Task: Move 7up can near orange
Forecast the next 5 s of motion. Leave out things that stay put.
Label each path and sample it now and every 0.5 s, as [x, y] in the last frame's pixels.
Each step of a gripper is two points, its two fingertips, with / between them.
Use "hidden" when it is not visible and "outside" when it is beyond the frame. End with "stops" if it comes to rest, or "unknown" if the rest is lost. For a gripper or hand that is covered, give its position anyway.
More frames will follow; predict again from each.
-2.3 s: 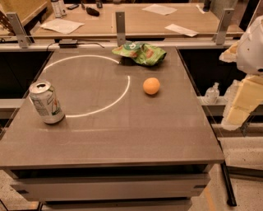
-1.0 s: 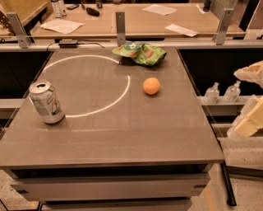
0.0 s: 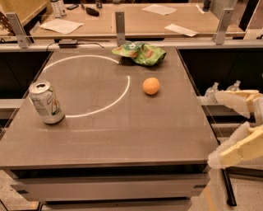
robot gripper with yellow fingers: [211, 162]/[217, 96] [205, 164]/[212, 98] [197, 172]/[209, 108] [164, 193]/[194, 125] [144, 199]/[182, 132] [130, 197]/[171, 134] [121, 181]/[166, 125] [118, 173]/[164, 119] [111, 162]/[161, 113] [88, 152]/[141, 105] [63, 150]/[120, 103]

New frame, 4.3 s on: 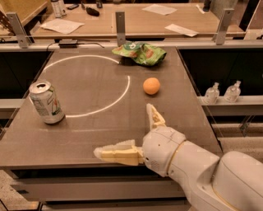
silver-green 7up can: [47, 102] [47, 102] [47, 102] [47, 102] [47, 102] [47, 102] [43, 103] [33, 107] [28, 108] [46, 104] [71, 104]
robot gripper with yellow fingers: [96, 152]/[149, 106] [71, 150]/[127, 104] [56, 141]/[114, 97] [45, 128]/[106, 88] [36, 123]/[97, 83] [19, 128]/[81, 87] [7, 128]/[62, 89] [2, 119]/[42, 91] [8, 109]/[35, 91] [29, 105]/[54, 87] [56, 104]/[79, 88]

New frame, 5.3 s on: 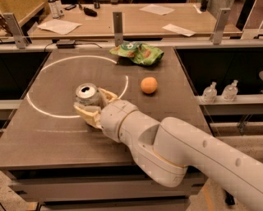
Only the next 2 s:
silver-green 7up can: [90, 105] [113, 103] [116, 103] [118, 102] [124, 99]
robot gripper with yellow fingers: [76, 105]/[98, 89] [98, 102]/[122, 89] [102, 101]/[126, 89] [104, 100]/[128, 89] [110, 97]/[134, 86]

